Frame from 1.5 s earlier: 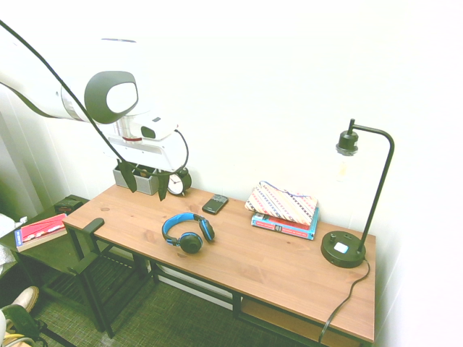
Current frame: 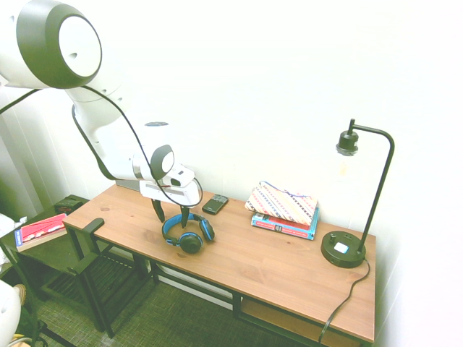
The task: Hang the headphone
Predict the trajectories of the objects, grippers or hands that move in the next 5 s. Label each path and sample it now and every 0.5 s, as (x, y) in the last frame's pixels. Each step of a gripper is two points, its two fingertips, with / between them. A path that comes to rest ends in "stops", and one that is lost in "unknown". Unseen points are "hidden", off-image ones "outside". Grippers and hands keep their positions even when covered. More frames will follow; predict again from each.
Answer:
blue and black headphones: (189, 232) (191, 231) (194, 229) (178, 228) (127, 228) (76, 228) (72, 245) (71, 263) (78, 270) (83, 268) (90, 280)
gripper: (185, 226)/(165, 220) (181, 225)/(167, 220) (177, 225)/(171, 223) (169, 214)/(168, 213) (99, 189)/(98, 189) (47, 222)/(46, 222) (47, 247)/(46, 246) (41, 263)/(40, 263) (53, 272)/(51, 272) (60, 269)/(59, 269) (63, 269)/(58, 269)

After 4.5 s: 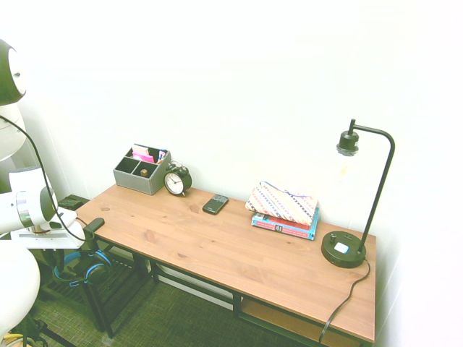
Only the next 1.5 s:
blue and black headphones: (83, 268) (90, 280) (96, 278) (90, 279)
gripper: (60, 269)/(59, 269) (64, 269)/(58, 269) (73, 244)/(56, 242) (125, 204)/(101, 201)

